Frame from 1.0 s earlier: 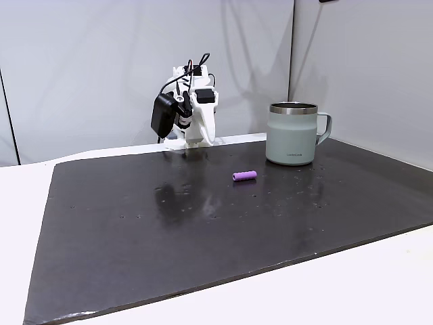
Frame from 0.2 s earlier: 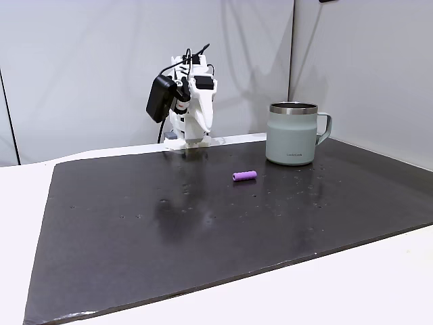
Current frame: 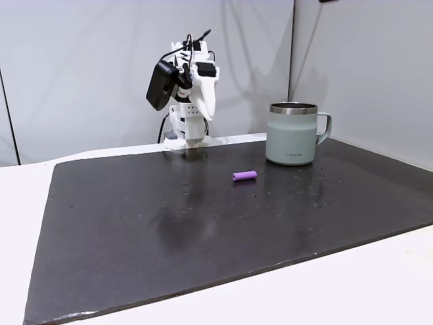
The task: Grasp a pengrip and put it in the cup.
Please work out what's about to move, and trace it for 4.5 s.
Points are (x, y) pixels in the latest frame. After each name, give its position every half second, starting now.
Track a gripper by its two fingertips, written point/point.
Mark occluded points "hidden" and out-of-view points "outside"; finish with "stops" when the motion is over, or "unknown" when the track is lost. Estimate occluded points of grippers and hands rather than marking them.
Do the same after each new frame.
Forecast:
purple pen grip: (244, 176) (244, 176) (244, 176) (244, 176) (243, 174) (241, 172) (239, 170) (257, 142) (275, 113) (290, 91)
white robot gripper: (212, 116)/(210, 120) (224, 123)/(215, 130) (234, 153)/(224, 153) (249, 172)/(237, 167) (249, 175)/(239, 169) (245, 174)/(238, 169) (240, 173)/(237, 169) (259, 144)/(255, 141) (278, 115)/(273, 113) (294, 91)/(288, 91)

